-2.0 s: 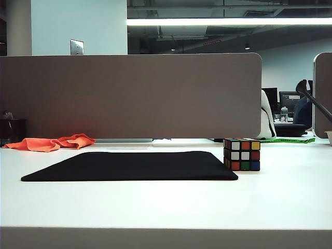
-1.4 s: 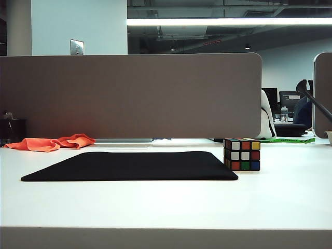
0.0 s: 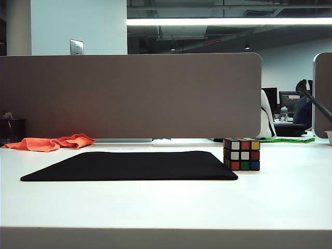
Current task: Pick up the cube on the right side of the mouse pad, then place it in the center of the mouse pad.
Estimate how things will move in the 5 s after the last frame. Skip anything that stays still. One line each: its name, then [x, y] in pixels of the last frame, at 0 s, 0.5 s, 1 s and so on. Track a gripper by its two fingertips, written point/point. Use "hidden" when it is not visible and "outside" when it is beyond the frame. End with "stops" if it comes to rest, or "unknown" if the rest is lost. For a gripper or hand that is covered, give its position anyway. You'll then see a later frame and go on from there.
Rubik's cube: [242, 155] [242, 155] [242, 155] [242, 155] [242, 155] [242, 155] [242, 155] [243, 155] [245, 155] [247, 151] [233, 134]
robot's right gripper: outside [304, 66]/[305, 66] [259, 91]/[281, 89] [232, 117]/[275, 117] [223, 124]/[264, 124] [222, 140]/[262, 140] [223, 147]/[263, 146] [226, 147]/[266, 146] [228, 159]/[269, 158] [234, 158]/[260, 157] [221, 135]/[245, 136]

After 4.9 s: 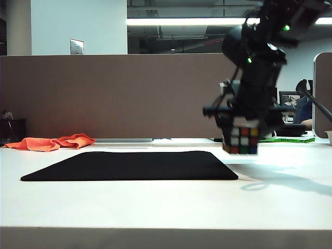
Rubik's cube: [241, 139] [196, 107] [165, 115] [135, 123] [146, 128] [145, 134] [145, 138] [148, 139] [145, 143] [142, 149] [141, 150]
robot's right gripper: [226, 143]/[251, 143] [181, 109]/[204, 111] [133, 122]/[158, 125] [118, 124]/[143, 130] [130, 129]/[155, 133] [130, 134]/[155, 139] [130, 140]/[155, 144] [133, 140]/[158, 144] [134, 141]/[158, 145] [128, 137]/[155, 143] [126, 128]/[155, 136]

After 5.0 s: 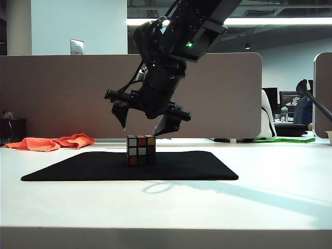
robot's right gripper: [126, 128]/[155, 135] [167, 85]/[180, 90] [205, 46]/[206, 46] [273, 48]/[274, 49] outside outside outside outside outside outside outside

